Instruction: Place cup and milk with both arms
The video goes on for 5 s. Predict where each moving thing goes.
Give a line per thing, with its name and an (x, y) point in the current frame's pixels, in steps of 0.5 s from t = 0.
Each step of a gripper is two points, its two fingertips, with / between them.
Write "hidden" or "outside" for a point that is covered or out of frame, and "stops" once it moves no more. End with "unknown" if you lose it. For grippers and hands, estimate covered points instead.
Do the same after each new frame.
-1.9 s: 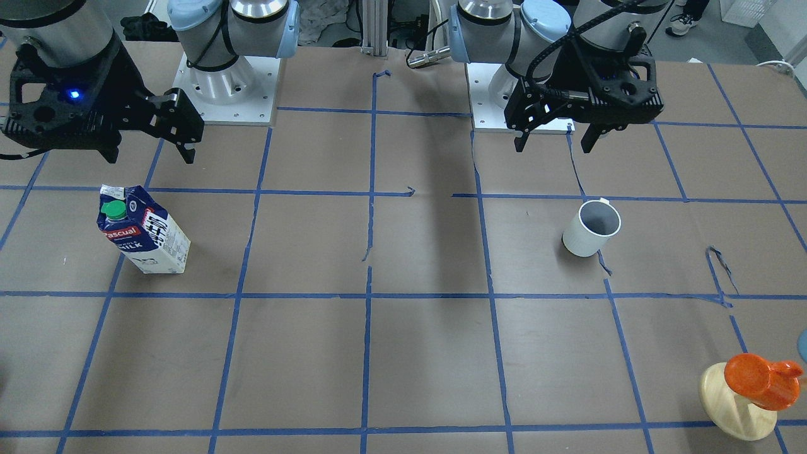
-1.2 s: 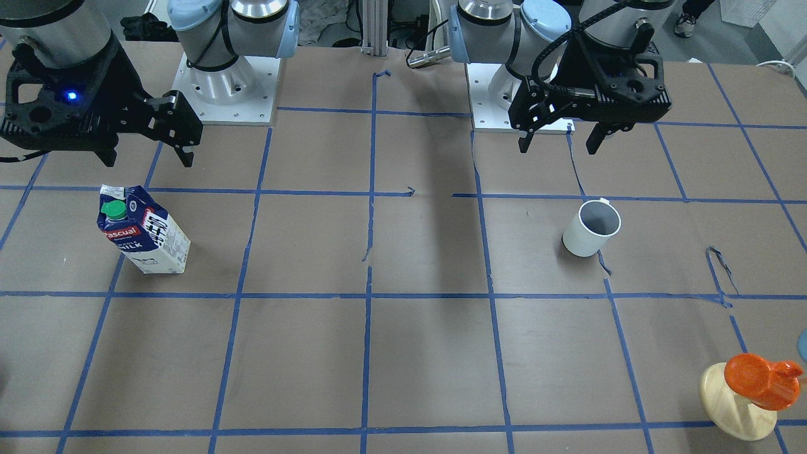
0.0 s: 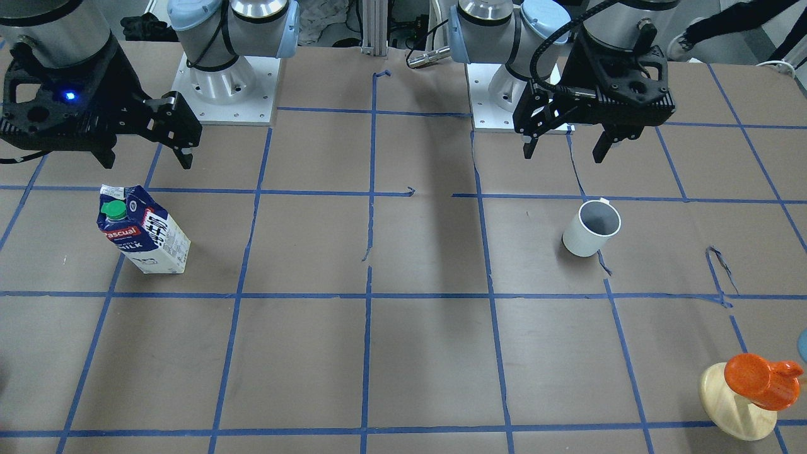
white cup: (590, 228) (590, 228) (590, 228) (590, 228) (590, 228) (590, 228) (590, 228) (575, 231) (531, 238) (488, 246) (446, 251)
robot's left gripper: (594, 160)/(531, 157) (593, 161)/(530, 159) (643, 183)/(583, 180) (672, 227)/(620, 225) (661, 231)/(614, 228) (648, 228)/(604, 226) (627, 226)/(589, 223) (615, 236)/(596, 235) (605, 251)/(603, 251) (533, 259)/(531, 259) (458, 251)/(456, 252)
robot's right gripper: (173, 165)/(95, 163) (173, 165)/(95, 163) (173, 165)/(95, 163) (173, 165)/(95, 163) (173, 165)/(95, 163) (173, 165)/(95, 163) (173, 165)/(95, 163) (173, 165)/(95, 163) (169, 169)/(91, 168) (101, 183)/(26, 180) (108, 212)/(45, 212)

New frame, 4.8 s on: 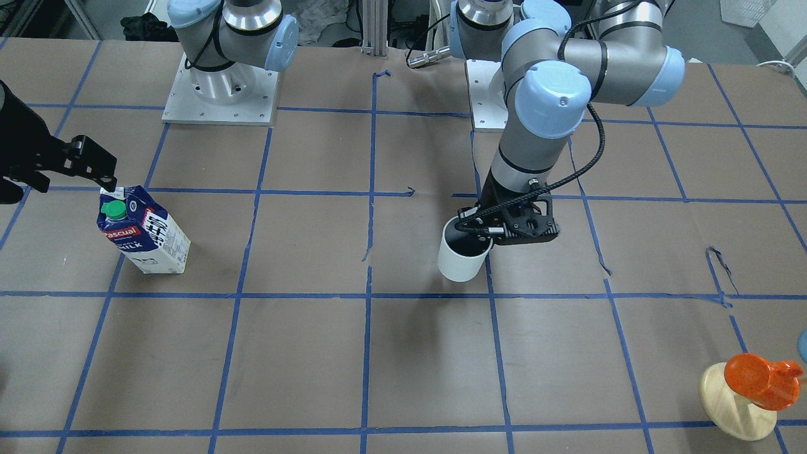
white cup: (464, 250) (425, 253) (394, 256) (385, 256) (376, 256) stops
blue and white milk carton: (144, 232) (144, 232) (145, 232) (147, 233) (150, 234) (163, 236) (234, 240) (314, 246) stops
robot's left gripper: (487, 254)/(484, 254) (432, 254)/(430, 254) (408, 264)/(406, 265) (391, 264)/(389, 264) (388, 266)/(385, 266) (401, 260)/(379, 263) (475, 243)/(421, 243) (549, 220)/(490, 218) (578, 214)/(516, 213) (600, 206)/(535, 203) (619, 199)/(553, 197)
robot's right gripper: (92, 193)/(24, 193) (126, 223)/(68, 223) (132, 225)/(89, 225) (117, 224)/(96, 224) (114, 221)/(91, 221) (184, 222)/(162, 221) (274, 227)/(253, 227) (313, 235)/(293, 234) (315, 235)/(295, 235) (320, 238)/(284, 238) (296, 216)/(233, 216)

